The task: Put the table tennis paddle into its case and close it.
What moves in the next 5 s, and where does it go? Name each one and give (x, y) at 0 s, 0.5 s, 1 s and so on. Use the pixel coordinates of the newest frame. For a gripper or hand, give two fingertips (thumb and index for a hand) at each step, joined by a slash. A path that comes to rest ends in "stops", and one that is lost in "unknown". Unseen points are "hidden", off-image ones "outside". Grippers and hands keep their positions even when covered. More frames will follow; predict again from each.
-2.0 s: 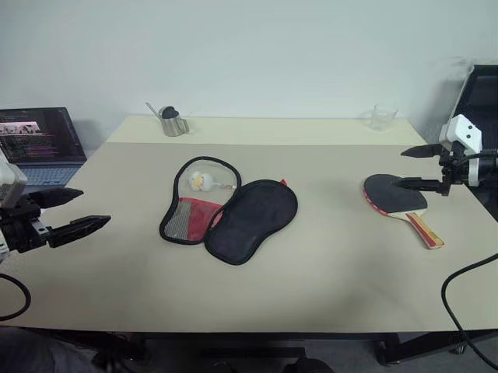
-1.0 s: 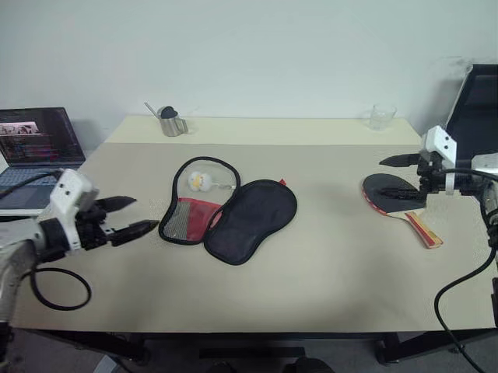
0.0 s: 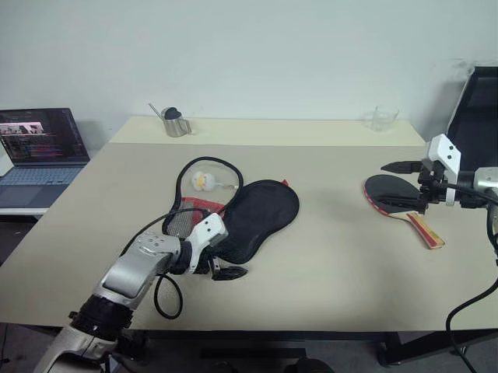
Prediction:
black and red paddle case: (229, 210) (232, 208) (236, 206) (260, 194) (272, 192) (276, 190) stops
white plush zipper charm: (205, 181) (208, 181) (211, 181) (226, 179) (235, 178) (238, 177) stops
left gripper: (232, 245)/(248, 271) (241, 244)/(252, 261) (251, 243)/(257, 250) (293, 217)/(297, 221) (315, 204)/(318, 210) (320, 201)/(327, 211) (323, 197)/(336, 212) (308, 179)/(320, 197) (247, 183)/(255, 210) (235, 177)/(245, 203) (233, 176)/(244, 202)
right gripper: (381, 168)/(375, 198) (382, 167)/(376, 198) (384, 166)/(377, 197) (383, 166)/(374, 197) (378, 167)/(366, 196) (375, 168)/(362, 196) (373, 169)/(360, 198) (399, 156)/(381, 181) (429, 187)/(413, 197) (423, 211)/(408, 218) (421, 217)/(408, 224)

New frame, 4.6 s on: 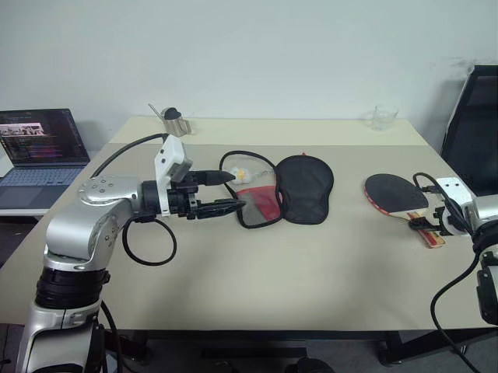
table tennis paddle: (400, 203) (398, 200) (387, 187) (336, 143) (286, 147) (292, 162) (296, 174) (298, 177) stops
left gripper: (235, 177)/(245, 203) (233, 176)/(244, 202) (227, 177)/(238, 203) (204, 187)/(217, 211) (185, 199)/(201, 221) (185, 203)/(201, 225) stops
right gripper: (425, 218)/(409, 225) (421, 217)/(407, 224) (407, 206)/(396, 212) (355, 166)/(344, 172) (301, 171)/(290, 174) (302, 185)/(292, 187) (302, 197)/(292, 198) (303, 199)/(293, 201) (305, 200)/(296, 201) stops

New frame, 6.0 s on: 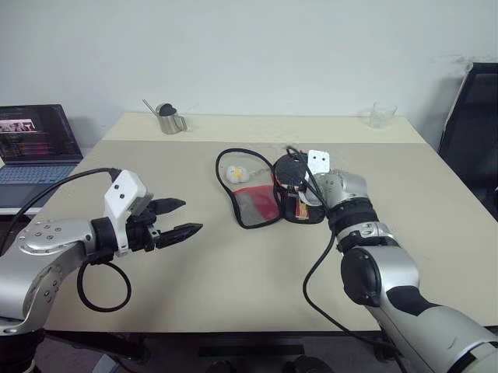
black and red paddle case: (275, 189) (275, 189) (275, 189) (275, 189) (275, 189) (275, 189) (275, 189) (276, 188) (282, 184) (298, 178) (300, 175)
left gripper: (186, 203)/(203, 225) (185, 204)/(202, 226) (184, 205)/(202, 227) (184, 205)/(202, 227) (184, 205)/(202, 227) (182, 204)/(199, 225) (177, 199)/(196, 215) (211, 203)/(225, 208) (242, 195)/(256, 202) (264, 180)/(282, 191) (267, 196)/(285, 210)
right gripper: (310, 195)/(291, 197) (307, 202)/(295, 204) (307, 202)/(296, 204) (307, 202)/(296, 204) (308, 203)/(296, 204) (314, 197)/(296, 199) (333, 170)/(310, 175) (343, 156)/(320, 158) (352, 155)/(329, 157) (385, 145)/(360, 147) (421, 133)/(397, 136)

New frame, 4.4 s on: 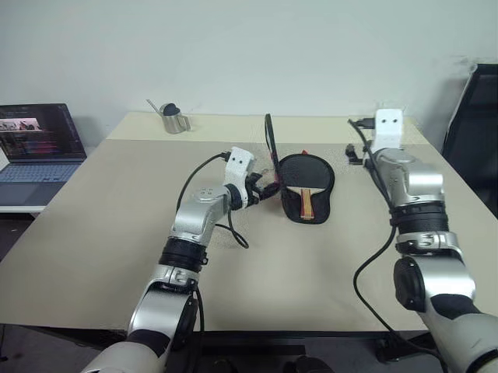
black and red paddle case: (297, 179) (300, 174) (301, 178) (303, 182) (307, 186) (303, 186) (303, 186) (301, 207) (297, 231) (297, 247) (296, 254)
table tennis paddle: (305, 182) (303, 182) (303, 182) (304, 182) (307, 182) (303, 183) (303, 183) (300, 203) (297, 227) (296, 243) (296, 249)
white plush zipper charm: hidden (239, 175) (240, 174) (242, 174) (243, 173) (243, 173) (243, 173) (247, 175) (251, 176) (255, 187) (257, 190)
left gripper: (261, 176)/(279, 186) (272, 196)/(291, 210) (244, 196)/(261, 213) (216, 196)/(231, 216) (192, 197)/(206, 218) (197, 195)/(212, 217) (196, 194)/(212, 216) (196, 192)/(210, 214) (196, 190)/(210, 212) stops
right gripper: (373, 149)/(349, 152) (429, 128)/(404, 130) (390, 154)/(371, 159) (350, 180)/(339, 188) (317, 201)/(310, 211) (311, 204)/(307, 207) (313, 206)/(310, 209) (312, 232)/(309, 236) (310, 263)/(309, 268) (313, 284)/(312, 288) (313, 291)/(312, 295)

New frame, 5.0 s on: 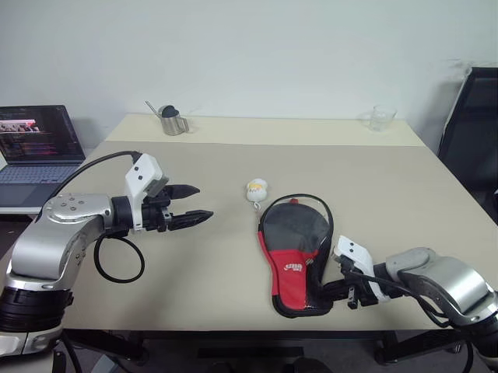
left gripper: (200, 190)/(214, 213) (201, 192)/(215, 214) (202, 194)/(216, 216) (202, 192)/(215, 214) (198, 187)/(213, 207) (181, 180)/(201, 196) (191, 172)/(212, 184) (217, 177)/(235, 189) (237, 182)/(254, 193) (250, 189)/(265, 200) (257, 196)/(270, 206)
right gripper: (313, 291)/(312, 295) (312, 291)/(311, 296) (310, 292)/(310, 298) (318, 264)/(315, 294) (341, 207)/(331, 231) (281, 208)/(269, 231) (268, 219)/(252, 237) (275, 210)/(260, 228) (278, 225)/(265, 244) (276, 227)/(262, 248) (273, 230)/(261, 251)

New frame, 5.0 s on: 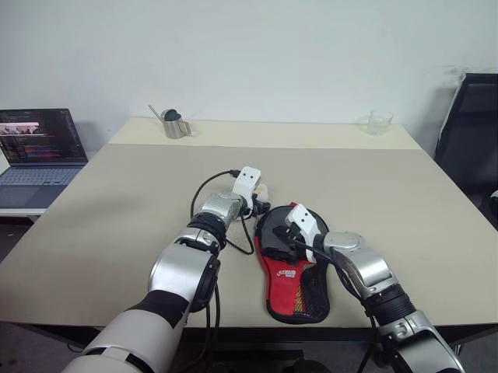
black and red paddle case: (294, 263) (294, 263) (295, 263) (296, 263) (299, 266) (303, 269) (300, 267) (298, 268) (301, 270) (303, 270) (305, 271)
table tennis paddle: (293, 255) (293, 255) (294, 255) (295, 256) (299, 258) (303, 261) (300, 260) (298, 261) (301, 262) (303, 263) (305, 263)
white plush zipper charm: (258, 194) (260, 194) (263, 192) hidden hidden hidden hidden hidden (279, 197) hidden hidden
white oval remote with black buttons: hidden hidden hidden (23, 148) (33, 182) (35, 208) (16, 186) hidden (7, 200) (30, 211) (52, 222)
left gripper: (257, 196)/(270, 206) (259, 197)/(268, 204) (261, 196)/(266, 199) (270, 194)/(274, 197) (294, 199)/(298, 202) (308, 205)/(310, 209) (289, 200)/(292, 204) (273, 200)/(277, 204) (276, 200)/(281, 204) (291, 202)/(295, 206) (306, 203)/(309, 207)
right gripper: (273, 230)/(261, 251) (273, 231)/(261, 252) (272, 233)/(260, 255) (272, 237)/(258, 259) (274, 239)/(260, 262) (275, 242)/(261, 263) (272, 241)/(257, 263) (268, 241)/(254, 264) (268, 242)/(254, 265) (271, 246)/(257, 268) (274, 249)/(260, 272)
human hand: outside outside outside (18, 159)/(31, 131) (20, 201)/(54, 171) (18, 231)/(69, 207) (7, 197)/(54, 182) outside outside outside (37, 251)/(87, 218)

